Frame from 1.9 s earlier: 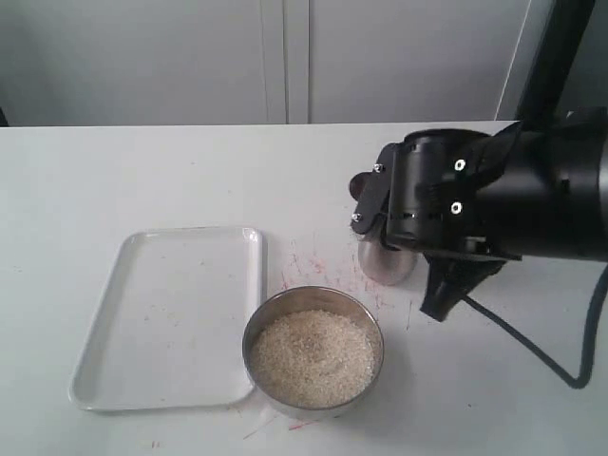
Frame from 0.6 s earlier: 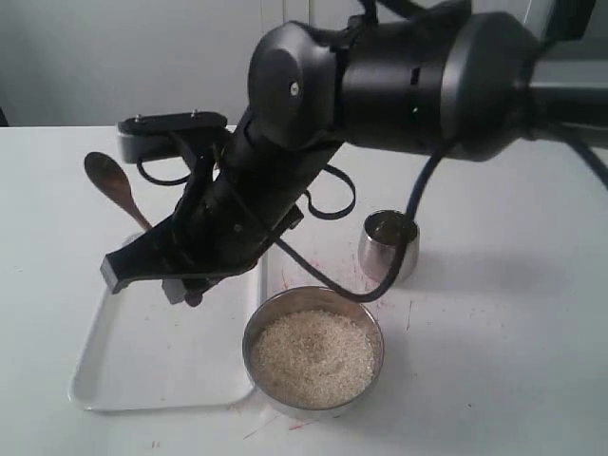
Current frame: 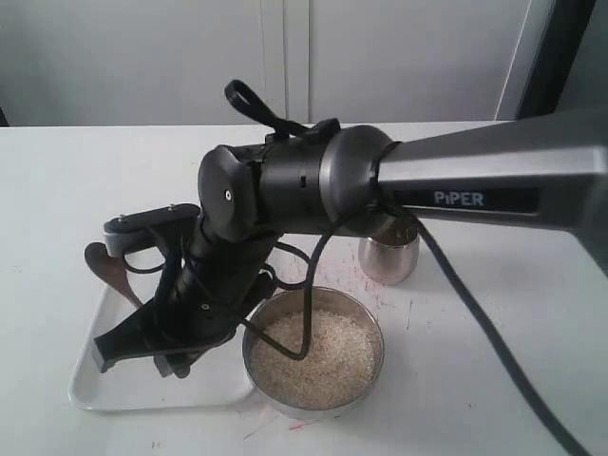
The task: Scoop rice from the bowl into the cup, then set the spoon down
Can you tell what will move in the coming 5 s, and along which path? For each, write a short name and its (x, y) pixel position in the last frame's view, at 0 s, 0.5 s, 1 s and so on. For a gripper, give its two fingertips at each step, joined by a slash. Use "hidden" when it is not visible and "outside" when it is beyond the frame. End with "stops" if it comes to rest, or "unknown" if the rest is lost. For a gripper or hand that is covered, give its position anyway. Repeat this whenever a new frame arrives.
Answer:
brown wooden spoon: (135, 305) (139, 315) (142, 325) (144, 331) (143, 329) (142, 327) (144, 329) (149, 333) (147, 336) (149, 340) (150, 343)
robot's right gripper: (163, 369)/(182, 360) (160, 376)/(179, 367) (164, 387)/(183, 379) (158, 382)/(177, 374) (160, 384)/(179, 376) (160, 386)/(180, 379) (160, 388)/(181, 382) (164, 389)/(184, 384) (159, 392)/(180, 387) (171, 392)/(191, 386) (163, 391)/(195, 381)

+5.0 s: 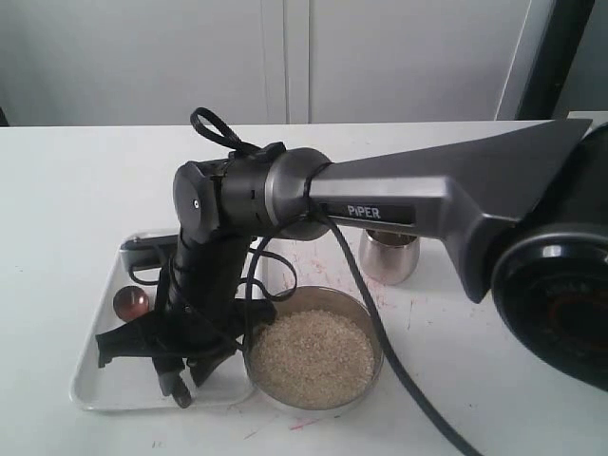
robot's right gripper: (163, 391)/(195, 381) (144, 355)/(179, 347) (117, 294)/(154, 287) (100, 221)/(126, 216) (96, 130)/(110, 129) (156, 92)/(171, 90) (302, 112)/(315, 109) (493, 249)/(499, 237) (596, 360)/(597, 344) (520, 409)/(524, 397) (495, 417)/(501, 405)

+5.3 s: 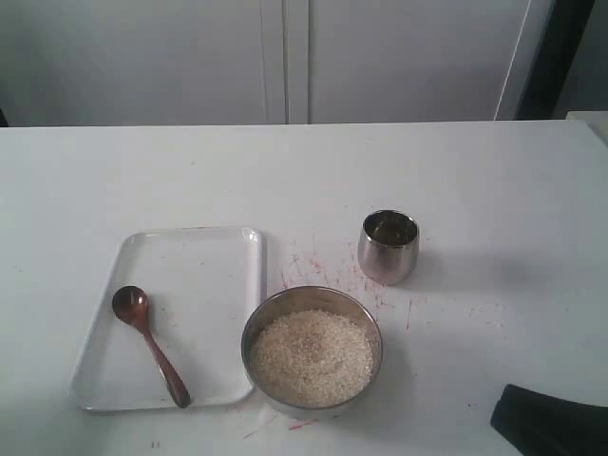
robot's right gripper: (495, 417)/(501, 405) (488, 436)/(494, 425) (501, 412)/(507, 403) (570, 341)/(579, 337) outside outside outside outside outside stops

